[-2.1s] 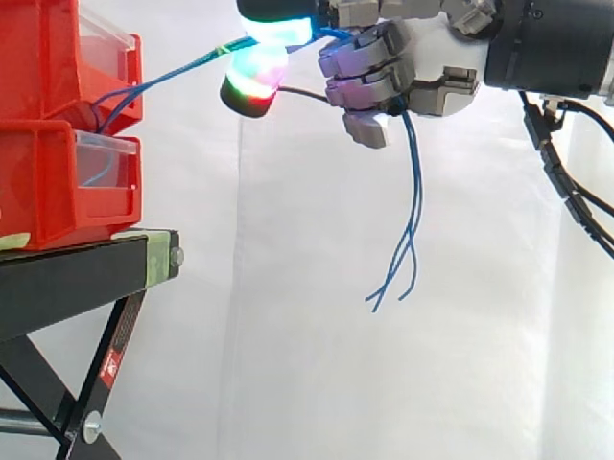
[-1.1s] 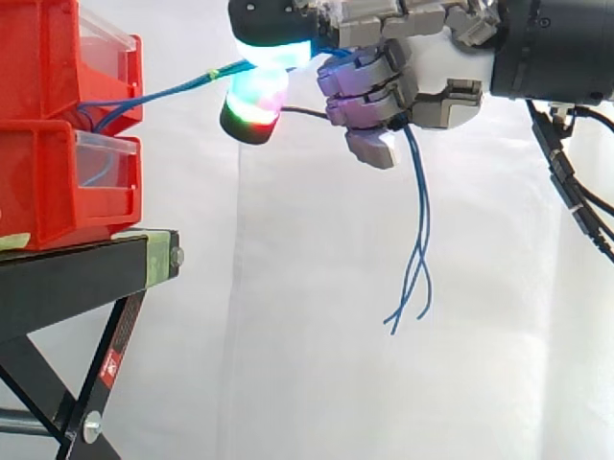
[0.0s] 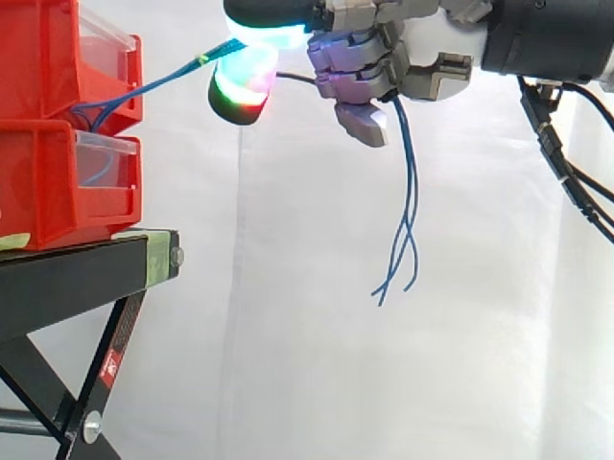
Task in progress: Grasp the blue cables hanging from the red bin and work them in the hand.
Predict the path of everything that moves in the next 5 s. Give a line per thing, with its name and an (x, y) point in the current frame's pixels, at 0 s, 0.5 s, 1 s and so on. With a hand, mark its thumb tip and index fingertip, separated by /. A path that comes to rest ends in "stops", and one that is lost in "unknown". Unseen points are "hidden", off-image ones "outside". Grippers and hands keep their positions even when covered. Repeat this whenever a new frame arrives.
blue cable bundle: (311, 126) (303, 125) (288, 127) (291, 129) (290, 134) (290, 134) (293, 136) (292, 138) stops
five-fingered robot hand: (255, 34)/(247, 70) (252, 43)/(234, 72) (255, 51)/(215, 73) (265, 38)/(222, 75) (271, 43)/(238, 82) (271, 42)/(242, 82) (264, 54)/(233, 87) (263, 57)/(222, 86) (259, 65)/(218, 87) (258, 65)/(215, 83) (259, 60)/(212, 78)

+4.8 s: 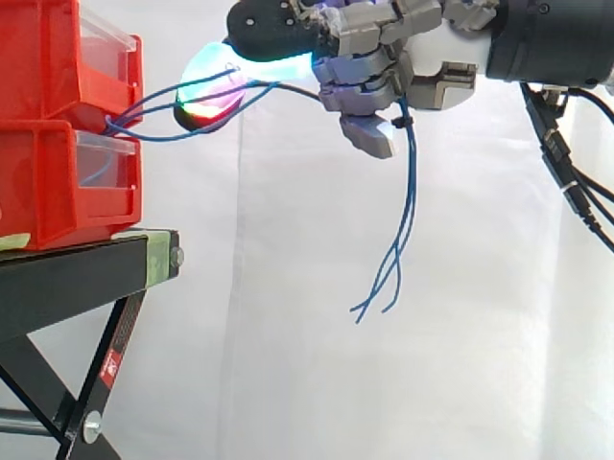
five-fingered robot hand: (258, 62)/(212, 79) (264, 59)/(213, 82) (273, 54)/(214, 86) (276, 36)/(211, 75) (279, 17)/(207, 64) (280, 18)/(205, 63) (280, 23)/(204, 64) (281, 29)/(203, 66) (283, 24)/(202, 66) (285, 16)/(202, 67) (287, 9)/(201, 67)

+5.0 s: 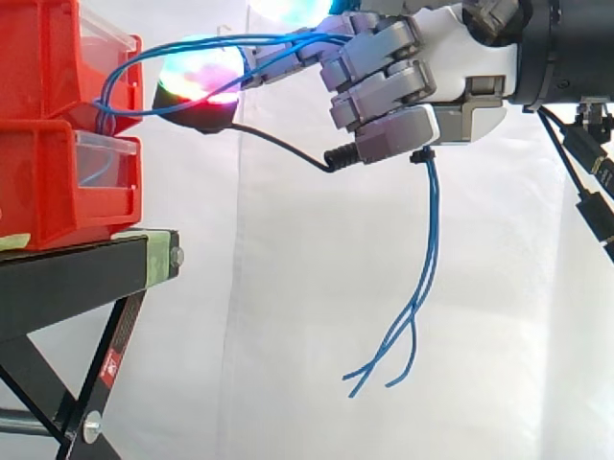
blue cable bundle: (291, 145) (289, 144) (288, 144) (288, 143) (288, 145) (286, 148) (292, 157) (289, 148) stops
five-fingered robot hand: (287, 9)/(201, 67) (285, 10)/(200, 65) (284, 10)/(200, 64) (286, 2)/(203, 61) (281, 22)/(205, 62) (281, 42)/(207, 65) (285, 54)/(208, 76) (285, 50)/(192, 57) (291, 14)/(204, 56) (288, 22)/(208, 54) (284, 19)/(209, 51)

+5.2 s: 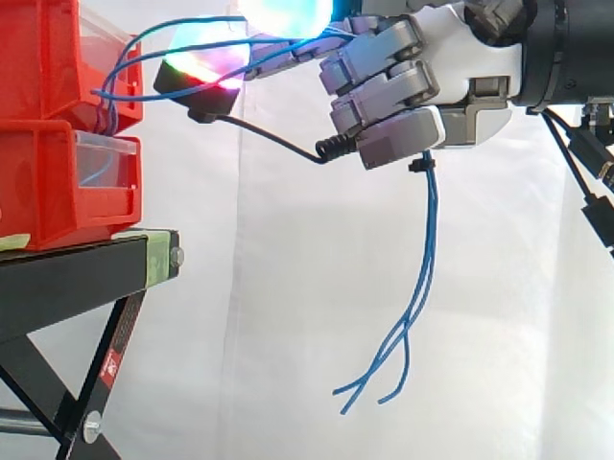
blue cable bundle: (288, 144) (289, 149) (287, 155) (293, 158) (293, 156) (292, 155) (291, 153) (291, 151) (293, 154) (294, 157) (296, 158)
five-fingered robot hand: (283, 17)/(209, 50) (279, 37)/(210, 52) (285, 57)/(209, 53) (284, 54)/(210, 57) (283, 55)/(207, 49) (288, 36)/(212, 45) (293, 18)/(216, 42) (297, 0)/(221, 38) (300, 0)/(237, 41) (302, 0)/(253, 43) (302, 1)/(263, 48)

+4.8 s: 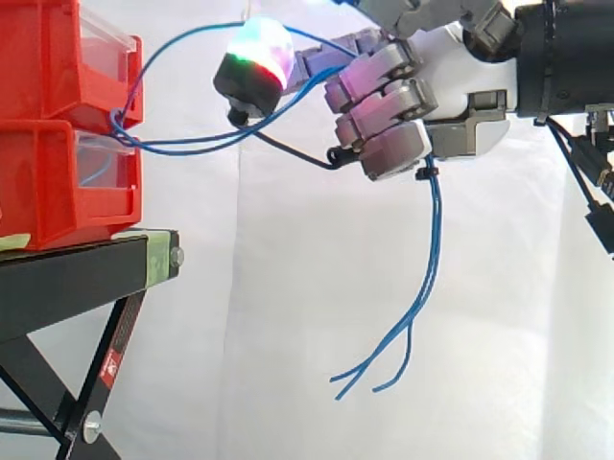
five-fingered robot hand: (303, 0)/(263, 44) (299, 3)/(263, 53) (295, 5)/(264, 62) (291, 8)/(264, 71) (286, 16)/(265, 69) (278, 31)/(269, 70) (277, 37)/(271, 73) (279, 40)/(273, 77) stops

